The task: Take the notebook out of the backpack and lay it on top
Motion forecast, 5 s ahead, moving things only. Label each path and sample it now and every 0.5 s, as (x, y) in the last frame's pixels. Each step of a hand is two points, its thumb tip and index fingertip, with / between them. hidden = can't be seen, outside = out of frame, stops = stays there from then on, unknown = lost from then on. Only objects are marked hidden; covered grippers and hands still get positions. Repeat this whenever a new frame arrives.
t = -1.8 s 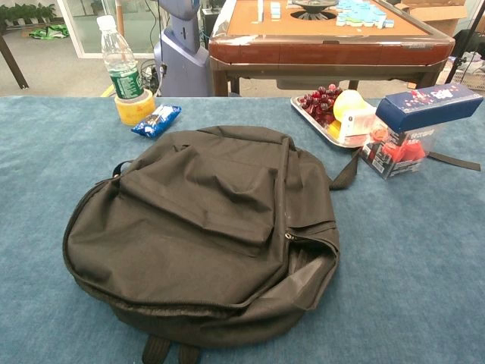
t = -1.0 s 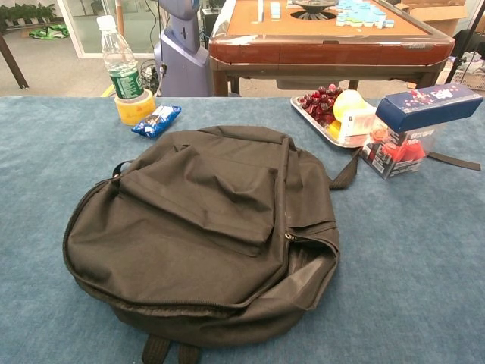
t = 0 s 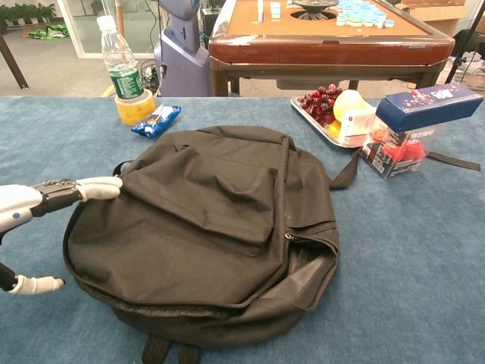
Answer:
black backpack: (206, 238) (206, 238) (209, 237) (214, 237) (217, 232) (216, 216) (216, 211) stops
left robot hand: (63, 283)/(119, 193) (76, 286)/(127, 194) (116, 273)/(149, 226) (146, 203)/(165, 174) (173, 136)/(181, 120) (188, 87)/(193, 71) (190, 76)/(195, 60) (186, 73)/(191, 57) (182, 74)/(187, 58) (180, 74)/(185, 58) (176, 74)/(182, 58)
right robot hand: outside outside outside outside outside (467, 291)/(394, 188) (365, 307)/(282, 223) (291, 294)/(227, 227) (266, 294)/(207, 232) (253, 302)/(194, 240) (267, 298)/(203, 240)

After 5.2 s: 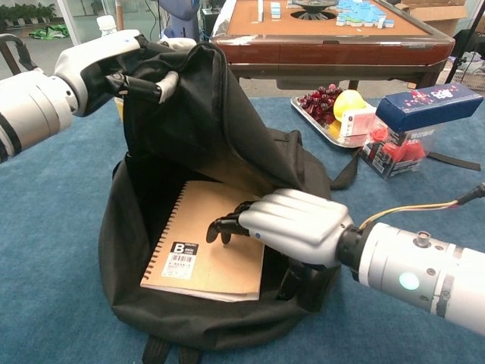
black backpack: (214, 210) (214, 209) (213, 207) (210, 200) (210, 197) (211, 194) (212, 188) (216, 184) (219, 185) (220, 189) (223, 196)
brown spiral notebook: (211, 242) (209, 239) (200, 229) (193, 219) (194, 218) (194, 227) (194, 209) (205, 179) (194, 165) (160, 150) (183, 117)
left robot hand: (175, 74)/(181, 58) (175, 74)/(181, 57) (174, 71)/(179, 55) (171, 68)/(176, 52) (168, 65)/(174, 49) (167, 65)/(173, 50) (169, 72)/(174, 56) (171, 82)/(176, 65) (174, 90)/(179, 73) (174, 96)/(179, 79) (171, 99)/(176, 82)
right robot hand: (276, 296)/(209, 240) (257, 291)/(200, 232) (236, 279)/(182, 230) (214, 251)/(184, 233) (209, 239)/(197, 232) (199, 210)/(185, 198) (218, 147)/(207, 126) (228, 99)/(214, 79) (245, 52)/(235, 28) (272, 10)/(262, 1) outside

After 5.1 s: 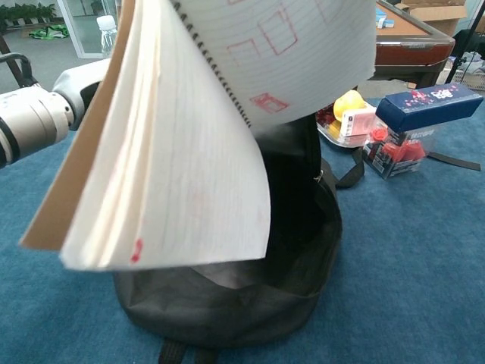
black backpack: (224, 199) (224, 212) (224, 227) (223, 225) (211, 226) (216, 236) stops
brown spiral notebook: (196, 108) (261, 57) (311, 49) (322, 38) (322, 49) (294, 95) (294, 103) (318, 85) (316, 96) (265, 121) (209, 164)
left robot hand: (170, 100)/(175, 83) (165, 105)/(171, 85) (164, 125)/(182, 77) (122, 127)/(137, 62) (82, 128)/(97, 59) (109, 166)/(127, 94) (127, 174)/(144, 102) (122, 164)/(138, 88) (116, 158)/(134, 79) (115, 165)/(135, 87) (107, 157)/(126, 78)
right robot hand: outside outside outside outside outside outside (345, 0)/(333, 0) outside outside (315, 65)/(285, 24) (321, 112)/(264, 17)

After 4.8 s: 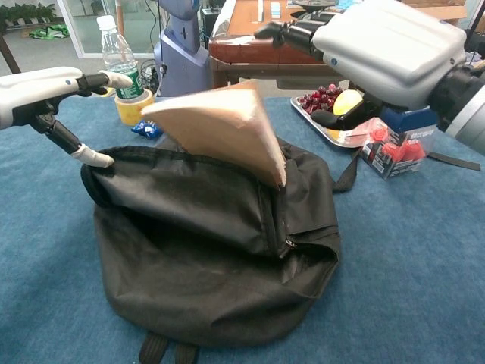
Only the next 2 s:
brown spiral notebook: (224, 133) (195, 196) stops
left robot hand: (113, 162)/(132, 83) (92, 149)/(110, 68) (59, 134)/(72, 51) outside outside
right robot hand: (312, 115)/(255, 35) (344, 103)/(299, 0) (405, 79)/(402, 0) outside outside

